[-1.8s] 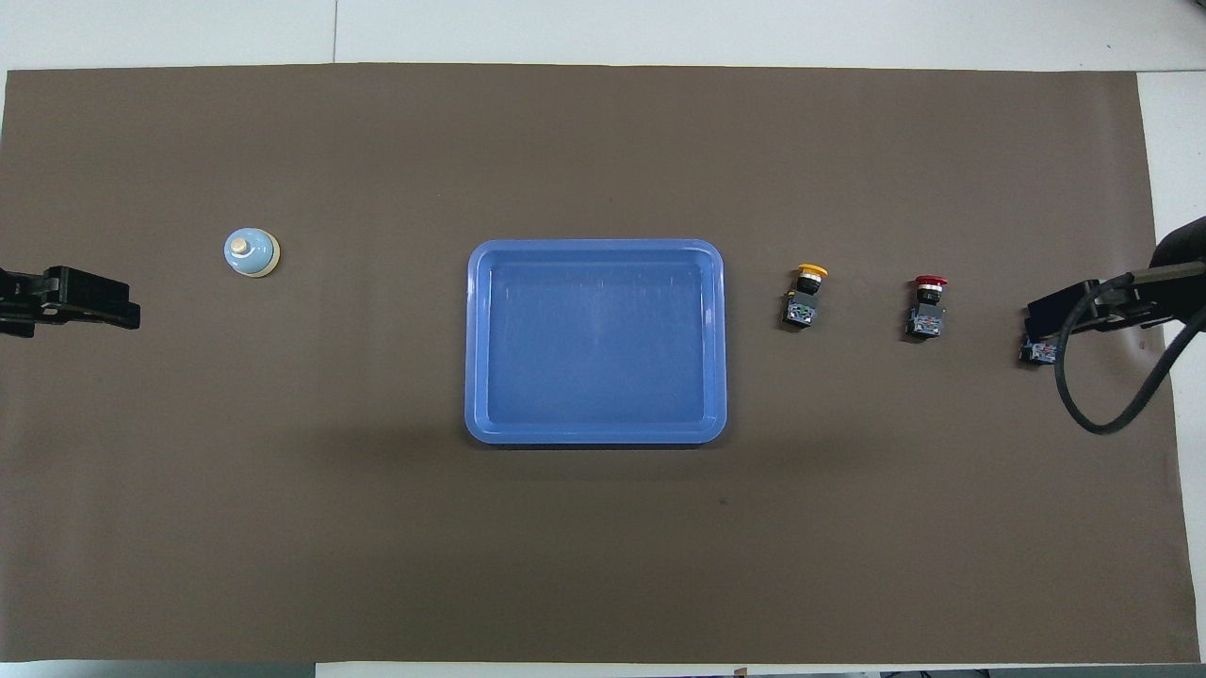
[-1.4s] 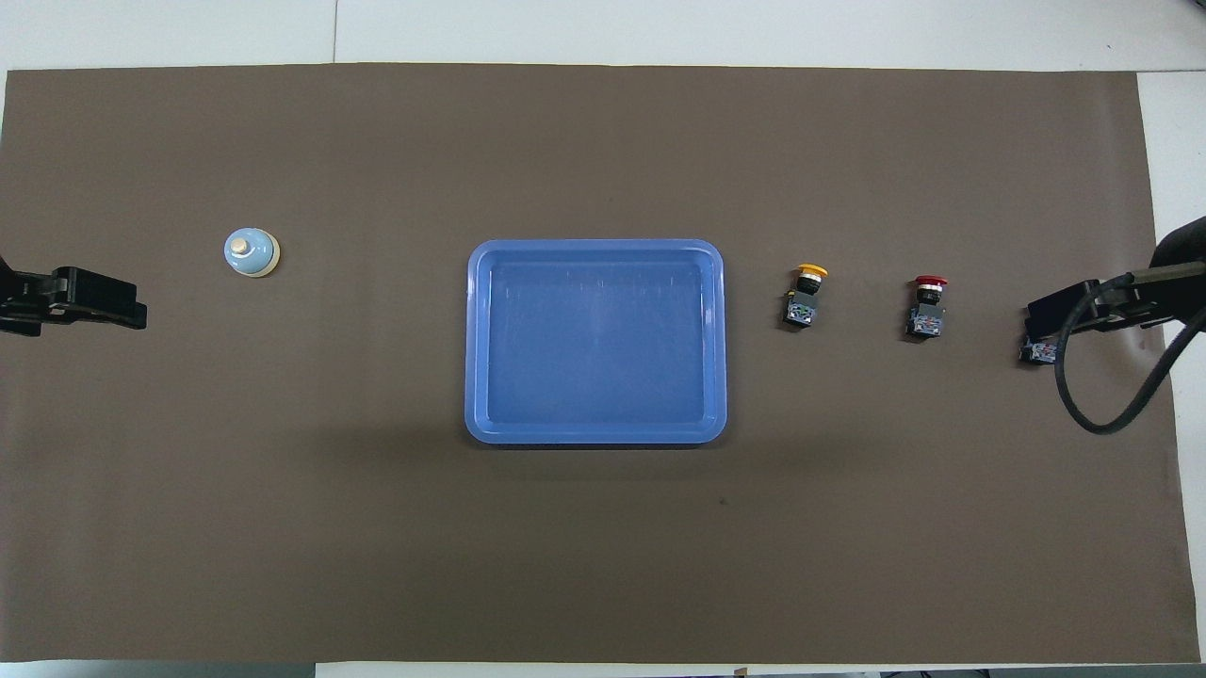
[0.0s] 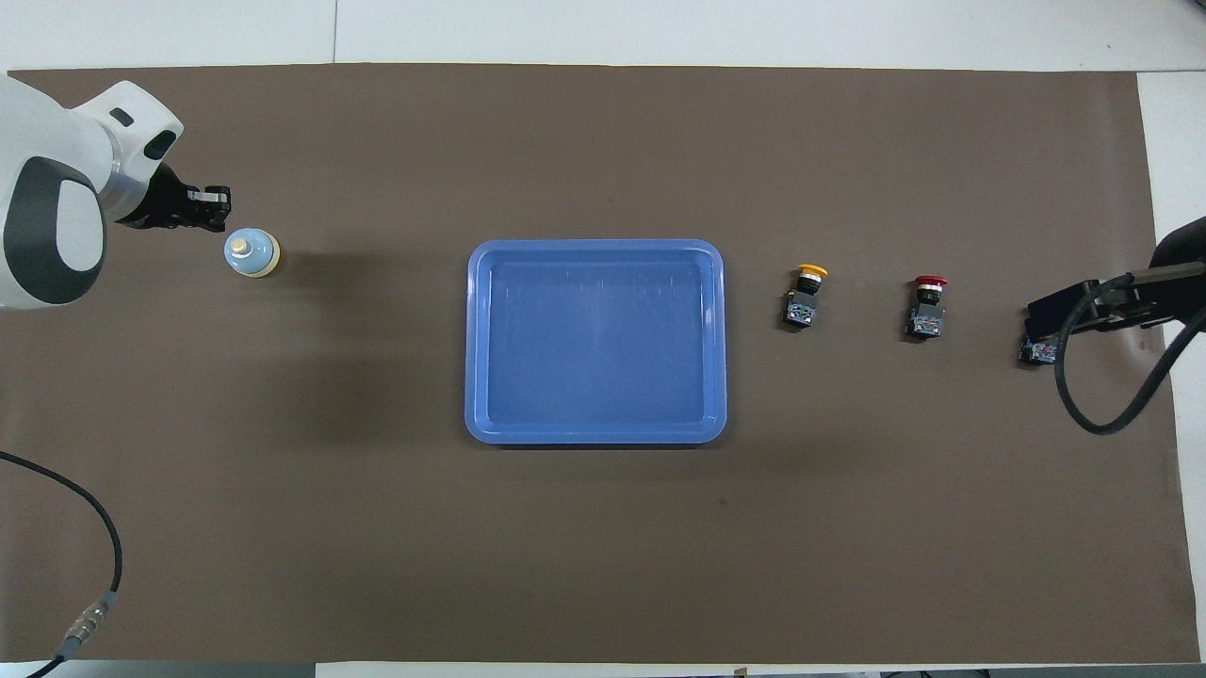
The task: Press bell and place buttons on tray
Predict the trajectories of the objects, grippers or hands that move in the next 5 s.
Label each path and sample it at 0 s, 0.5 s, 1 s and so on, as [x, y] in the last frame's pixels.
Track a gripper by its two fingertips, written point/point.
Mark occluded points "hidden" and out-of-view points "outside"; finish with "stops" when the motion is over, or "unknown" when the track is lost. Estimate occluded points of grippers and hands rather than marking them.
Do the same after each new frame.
robot's left gripper: [220, 222]/[219, 222] [223, 226]/[223, 226] [239, 239]/[238, 239] [238, 238]/[238, 238] [180, 242]/[140, 248] [121, 270]/[25, 282] [125, 293]/[27, 305] [135, 307]/[37, 318] [144, 315]/[47, 318] [148, 317]/[51, 318] [134, 317]/[37, 320]
robot's right gripper: [1144, 313]/[1038, 328] [1144, 313]/[1038, 328] [1144, 313]/[1038, 328] [1144, 314]/[1038, 329] [1184, 330]/[1076, 339] [1106, 300]/[1005, 304] [882, 287]/[806, 280] [844, 307]/[778, 298] [825, 307]/[783, 301] [822, 302]/[793, 297] [743, 313]/[711, 308]

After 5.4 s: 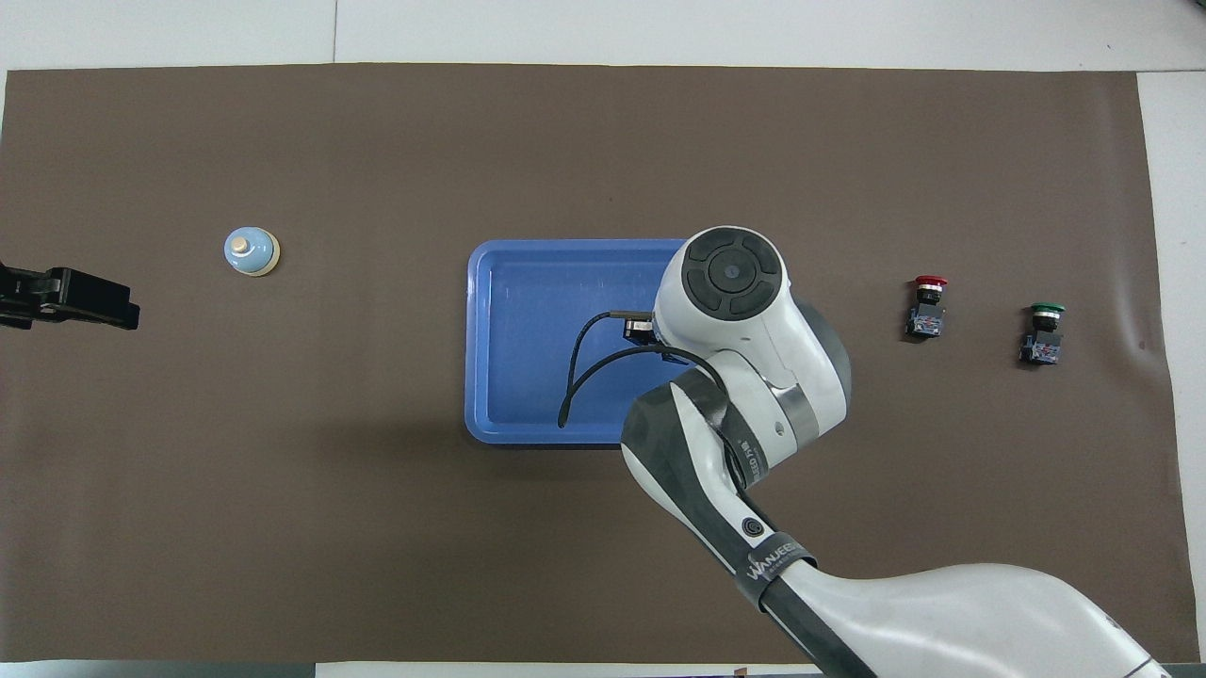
red push button: [927, 307] [927, 307] [927, 307] [927, 307] [927, 307] [927, 307] [927, 307] [927, 307] [737, 303] hidden hidden
robot's right gripper: [698, 343]/[667, 339] [691, 357]/[662, 354] [711, 362]/[651, 354] [836, 312]/[762, 291] [996, 291]/[922, 275] [981, 306]/[913, 291] [952, 319]/[905, 308] [942, 306]/[912, 301] [795, 298]/[762, 294] [632, 351]/[601, 346] [620, 358]/[593, 353]

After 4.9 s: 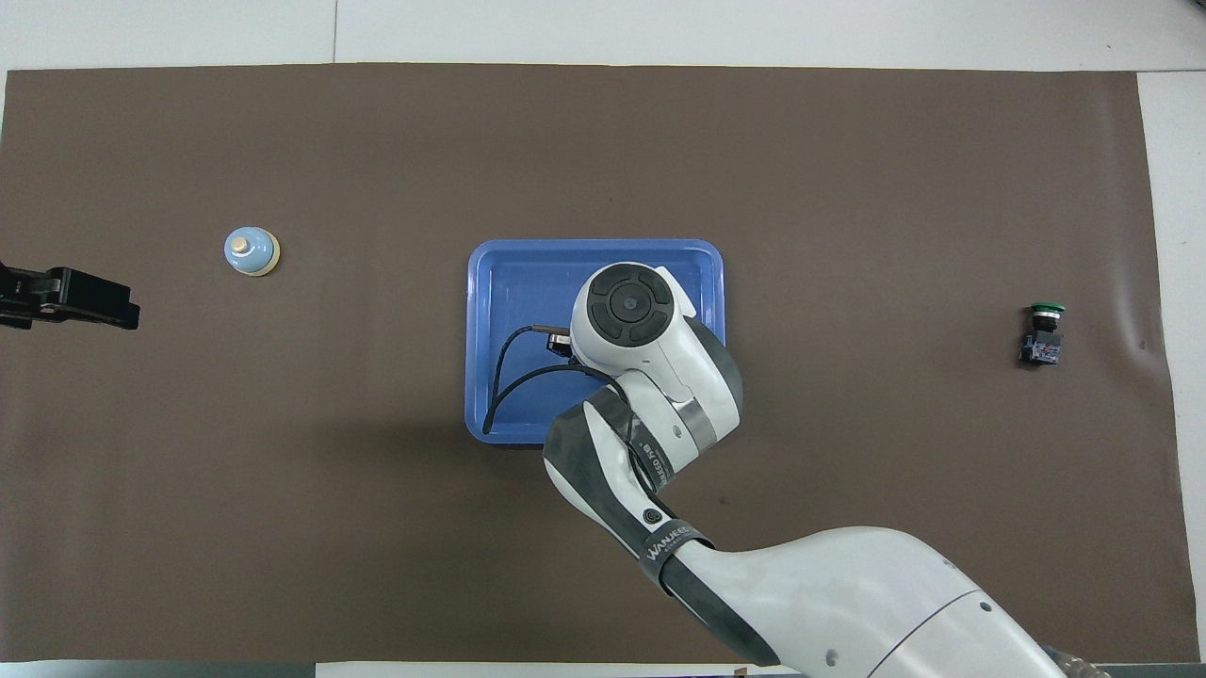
green push button: [1042, 333] [1042, 333] [1042, 333] [1042, 333] [1042, 333] [1042, 333] [1042, 333] [983, 328] [834, 315] [737, 307] hidden
robot's right gripper: [619, 358]/[591, 353] [625, 362]/[594, 354] [679, 337]/[613, 310] [932, 268]/[855, 245] [1086, 278]/[1010, 268] [1094, 317]/[1024, 307] [1079, 331]/[1021, 326] [1065, 327]/[1032, 326] [950, 276]/[915, 272] [674, 344]/[639, 337] [572, 365]/[541, 359]

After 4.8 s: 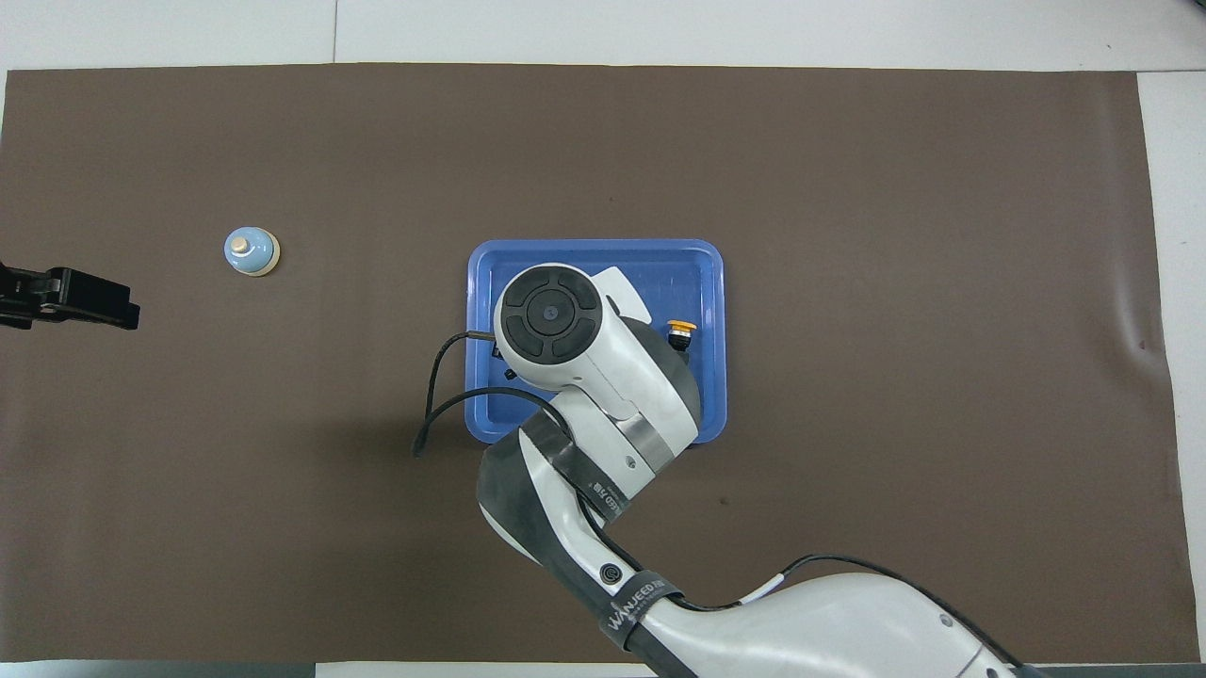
robot's right gripper: [582, 365]/[550, 359] [571, 369]/[541, 364] [569, 384]/[529, 375] [627, 345]/[562, 314] [808, 295]/[728, 271] [989, 265]/[897, 263] [1121, 291]/[1018, 296] [1124, 298]/[1022, 303] stops

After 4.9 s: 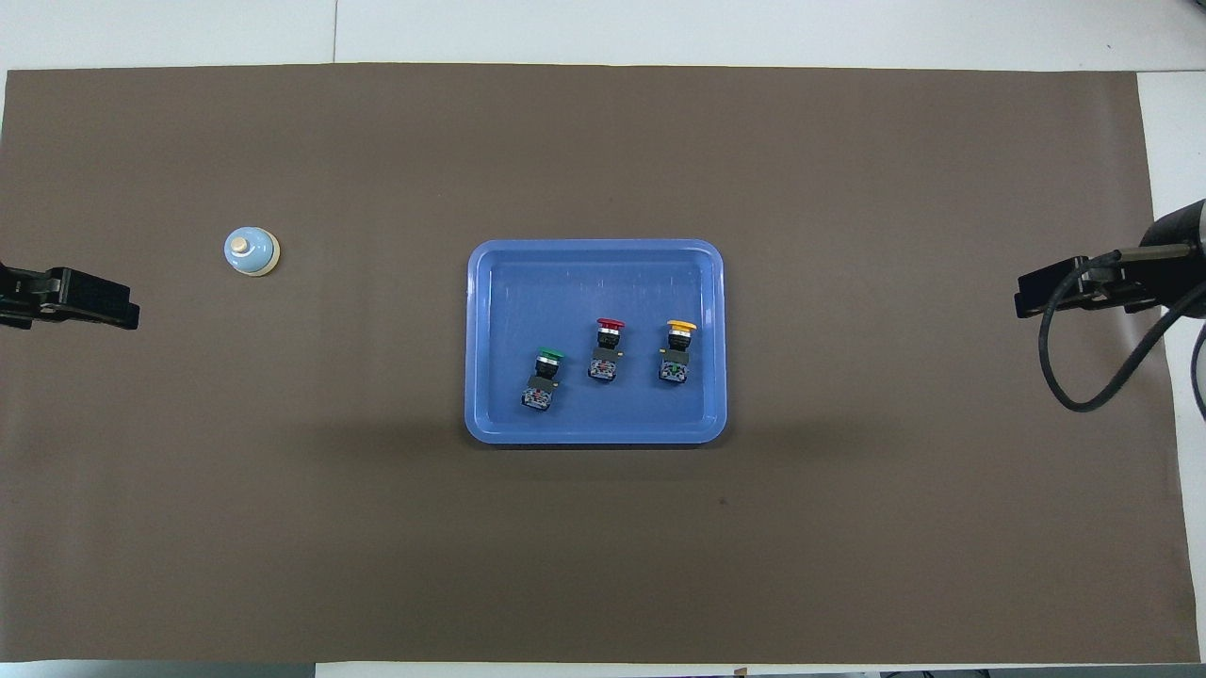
robot's left gripper: [135, 317]/[37, 320] [135, 317]/[37, 320] [135, 317]/[37, 320] [136, 323]/[39, 326] [165, 287]/[132, 291] [228, 232]/[227, 232] [223, 231]/[222, 231] [236, 239]/[235, 240] [226, 241]/[225, 241] [121, 249]/[79, 256] [105, 280]/[7, 296]

